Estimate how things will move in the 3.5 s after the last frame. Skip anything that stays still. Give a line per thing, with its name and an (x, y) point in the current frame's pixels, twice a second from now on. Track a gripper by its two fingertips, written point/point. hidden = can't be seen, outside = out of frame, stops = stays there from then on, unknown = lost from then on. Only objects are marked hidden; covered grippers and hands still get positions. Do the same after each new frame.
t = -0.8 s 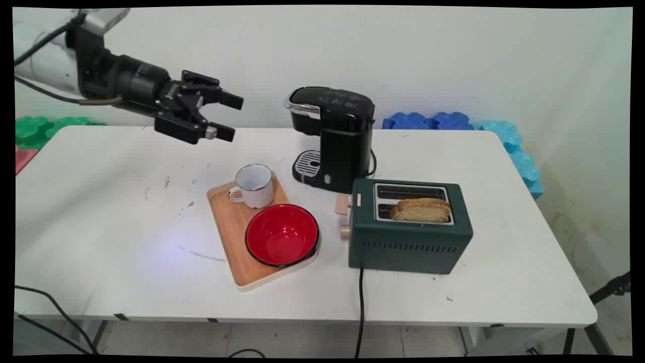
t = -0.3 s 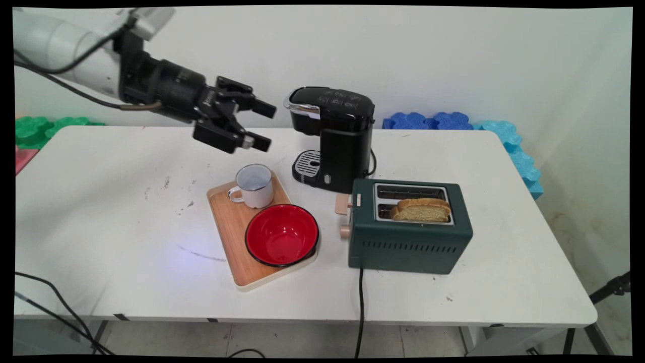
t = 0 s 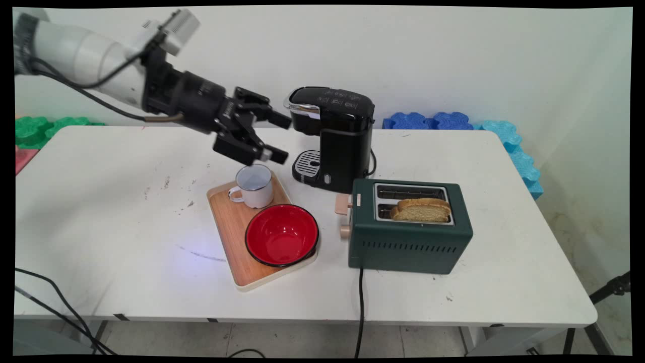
beige toaster lever: (343, 204) (343, 204) (343, 204) (343, 204) (343, 206) (343, 209) (343, 212) (343, 217)
black robot gripper: (289, 124)/(285, 158) (317, 167)/(314, 177) (329, 186)/(326, 193) (338, 191)/(335, 197) (343, 195)/(340, 201) (347, 198)/(344, 204) (352, 202)/(349, 207) (352, 207)/(349, 212)

